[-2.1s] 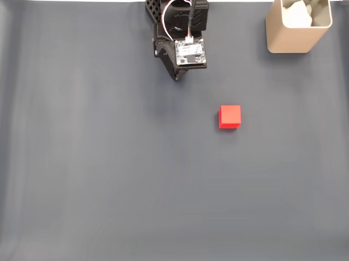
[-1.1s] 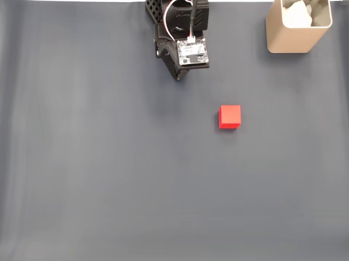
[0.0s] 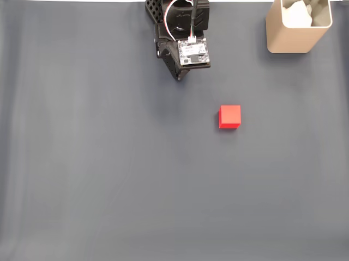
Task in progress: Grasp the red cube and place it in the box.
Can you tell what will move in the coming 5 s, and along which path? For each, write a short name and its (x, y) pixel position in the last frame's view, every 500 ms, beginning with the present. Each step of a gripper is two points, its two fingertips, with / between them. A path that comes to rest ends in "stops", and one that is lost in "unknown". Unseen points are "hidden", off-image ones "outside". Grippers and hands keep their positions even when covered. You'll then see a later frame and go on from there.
black robot gripper: (178, 80)/(181, 79) (178, 80)/(181, 81) (177, 86)/(182, 87) (185, 81)/(190, 81) (211, 81)/(216, 80) (225, 87)/(235, 84) (227, 98)/(246, 92) (229, 110)/(257, 101) (220, 117)/(263, 103) (218, 120)/(262, 105) (220, 123)/(264, 110)

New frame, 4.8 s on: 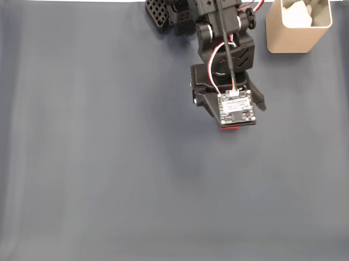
red cube: (230, 117) hidden hidden hidden (230, 117) hidden (230, 117) (230, 118) (231, 119) (230, 116) (244, 88)
black robot gripper: (220, 123)/(264, 110) (220, 124)/(262, 109) (220, 125)/(262, 109) (221, 126)/(264, 111) (222, 126)/(264, 112) (222, 125)/(261, 113) (224, 123)/(262, 111) (225, 122)/(250, 115) (225, 122)/(242, 117) (224, 118)/(242, 114) (234, 90)/(254, 83)

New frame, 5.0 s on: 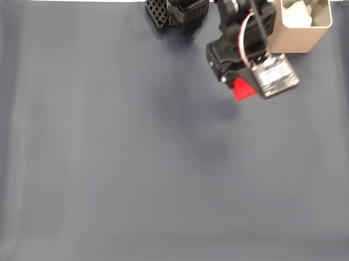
red cube: (244, 88) (281, 55) (302, 28) (308, 11) (311, 0) (310, 0) (309, 0) (309, 4) (304, 12) (295, 21) (290, 26)
black robot gripper: (234, 90)/(254, 83) (269, 61)/(289, 47) (291, 35)/(307, 19) (299, 19)/(311, 4) (304, 6)/(313, 0) (305, 4)/(312, 0) (305, 4)/(312, 0) (307, 7)/(312, 0) (308, 11)/(313, 0) (306, 14)/(313, 0) (303, 20)/(313, 0)

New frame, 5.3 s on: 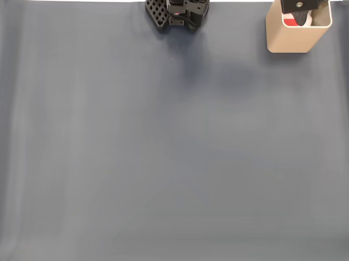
black robot gripper: (301, 25)/(313, 0) (275, 61)/(281, 57) (227, 89)/(233, 85) (186, 86)/(192, 85) (170, 84)/(176, 85) (170, 91)/(174, 92) (170, 93)/(174, 94) (173, 86)/(177, 87) (177, 80)/(179, 80) stops

